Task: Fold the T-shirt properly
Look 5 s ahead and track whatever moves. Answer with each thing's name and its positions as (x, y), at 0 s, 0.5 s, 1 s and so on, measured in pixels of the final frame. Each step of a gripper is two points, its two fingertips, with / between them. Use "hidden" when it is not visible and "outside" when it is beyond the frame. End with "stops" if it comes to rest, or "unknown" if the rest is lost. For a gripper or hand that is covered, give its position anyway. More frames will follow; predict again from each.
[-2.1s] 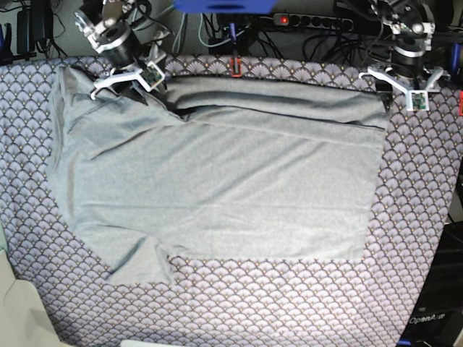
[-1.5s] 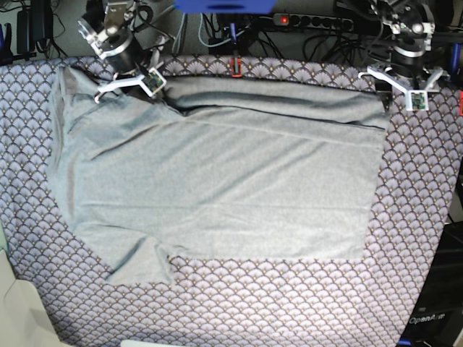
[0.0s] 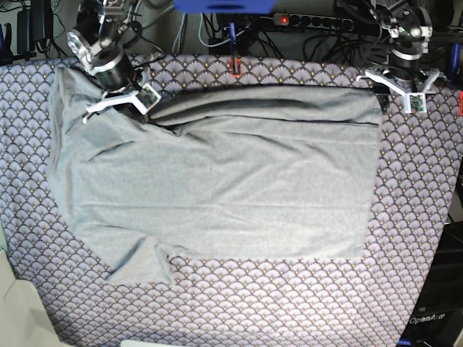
robot's left gripper: (408, 111)/(385, 112) (401, 114)/(378, 115) (401, 118)/(378, 119) (404, 119)/(381, 121) (404, 120)/(381, 121) (405, 120)/(383, 121) (405, 121)/(383, 122) (405, 121)/(383, 122) (405, 120)/(383, 120) (409, 113)/(387, 114) (421, 112)/(399, 114)
robot's right gripper: (146, 119)/(144, 120) (144, 121)/(143, 122) (142, 119)/(141, 120) (152, 98)/(151, 99) (153, 100)/(151, 101) (151, 100)/(133, 114) (135, 98)/(116, 112) (127, 105)/(123, 108) (123, 129)/(122, 130) (157, 159)/(156, 160) (155, 161)/(154, 162)

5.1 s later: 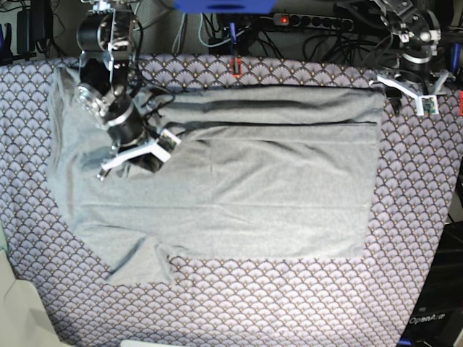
robot's left gripper: (420, 113)/(397, 114) (424, 112)/(392, 115) (424, 112)/(392, 115) (426, 115)/(394, 117) (426, 131)/(393, 131) (429, 131)/(395, 131) (426, 131)/(393, 132) (426, 133)/(393, 133) (427, 137)/(394, 137) (428, 137)/(395, 137) (439, 134)/(406, 135)
robot's right gripper: (155, 167)/(154, 168) (158, 168)/(157, 169) (159, 163)/(157, 166) (159, 154)/(144, 175) (99, 149)/(81, 165) (93, 104)/(72, 116) (87, 86)/(65, 96) (85, 89)/(65, 96) (60, 88)/(59, 89) (49, 86)/(48, 86) (36, 87)/(35, 87)

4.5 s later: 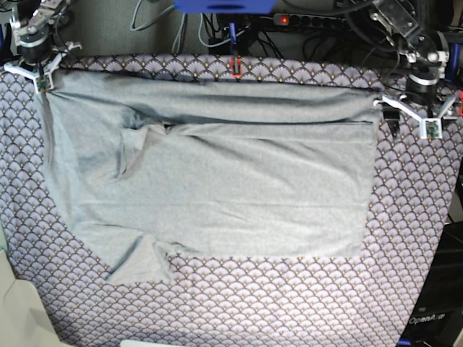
robot's left gripper: (428, 137)/(396, 137) (441, 135)/(408, 136) (432, 139)/(420, 139) (354, 122)/(354, 122) (332, 123)/(332, 122) (341, 132)/(341, 132) (338, 131)/(338, 131) (326, 114)/(326, 114) (323, 126)/(323, 126) (358, 210)/(358, 210) (384, 175)/(384, 175)
robot's right gripper: (49, 87)/(47, 87) (36, 87)/(35, 87) (19, 111)/(18, 111) (26, 105)/(24, 105) (27, 104)/(25, 104) (27, 104)/(25, 104) (27, 105)/(25, 105) (26, 105)/(25, 105) (27, 106)/(25, 106) (27, 105)/(25, 105) (23, 118)/(21, 118)

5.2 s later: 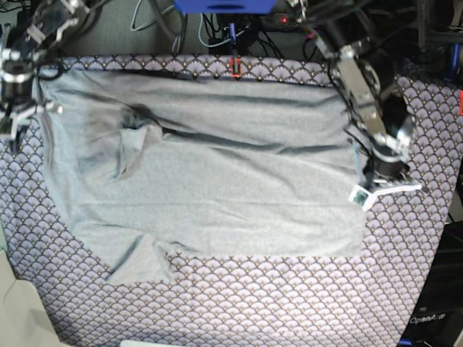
robot's left gripper: (384, 190)/(384, 190) (378, 234)/(362, 224) (371, 252)/(346, 242) (368, 247)/(344, 238) (387, 236)/(362, 227) (395, 236)/(370, 227) (377, 235)/(352, 227) (384, 246)/(358, 243) (366, 243)/(341, 242) (359, 241)/(340, 241) (351, 239)/(350, 239)
robot's right gripper: (17, 153)/(15, 153) (44, 222)/(43, 222) (78, 229)/(67, 231) (86, 231)/(65, 235) (87, 216)/(67, 218) (83, 216)/(75, 217) (73, 227)/(72, 227) (76, 214)/(75, 214) stops

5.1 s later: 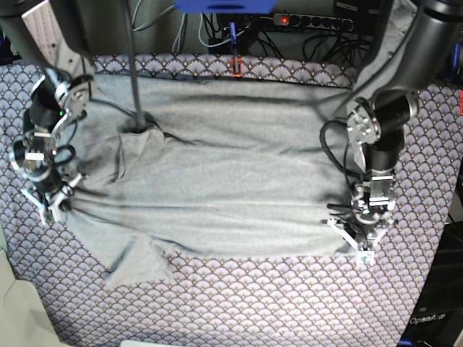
grey T-shirt: (203, 170) (203, 169) (203, 169) (203, 168) (203, 168) (203, 167) (203, 167) (203, 167) (203, 162) (203, 155) (203, 145)
robot's left gripper: (352, 239)/(351, 239) (358, 239)/(357, 239) (357, 234)/(356, 234) (358, 228)/(356, 228) (358, 226)/(356, 226) (357, 219)/(356, 219) (357, 219)/(356, 219) (357, 219)/(356, 219) (356, 233)/(355, 233) (366, 218)/(365, 218) (369, 197)/(367, 197)
robot's right gripper: (71, 207)/(70, 207) (65, 211)/(63, 211) (57, 245)/(48, 246) (51, 260)/(42, 259) (65, 239)/(57, 236) (73, 229)/(53, 221) (83, 226)/(65, 218) (81, 220)/(80, 220) (64, 212)/(63, 211) (57, 207)/(55, 207) (50, 183)/(48, 183)

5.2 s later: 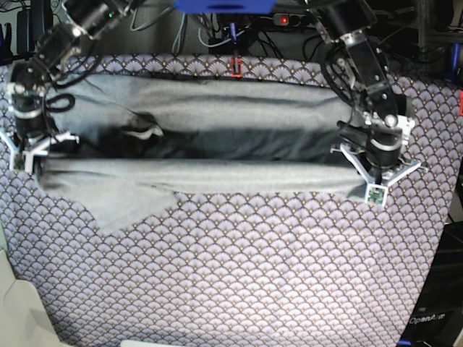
grey T-shirt: (203, 140) (201, 128) (201, 122) (201, 120) (200, 118) stops
robot's left gripper: (371, 187)/(370, 187) (377, 159)/(376, 159) (387, 132)/(386, 131) (393, 132)/(392, 132) (384, 125)/(383, 124) (375, 119)/(374, 118) (402, 111)/(387, 109) (402, 114)/(387, 113) (419, 141)/(403, 140) (388, 152)/(373, 150) (378, 147)/(363, 144)
robot's right gripper: (43, 175)/(40, 174) (46, 133)/(43, 133) (50, 109)/(47, 109) (53, 93)/(51, 93) (50, 84)/(48, 84) (53, 85)/(48, 84) (49, 82)/(43, 80) (24, 82)/(18, 80) (20, 83)/(14, 81) (24, 151)/(18, 150) (82, 161)/(72, 164)

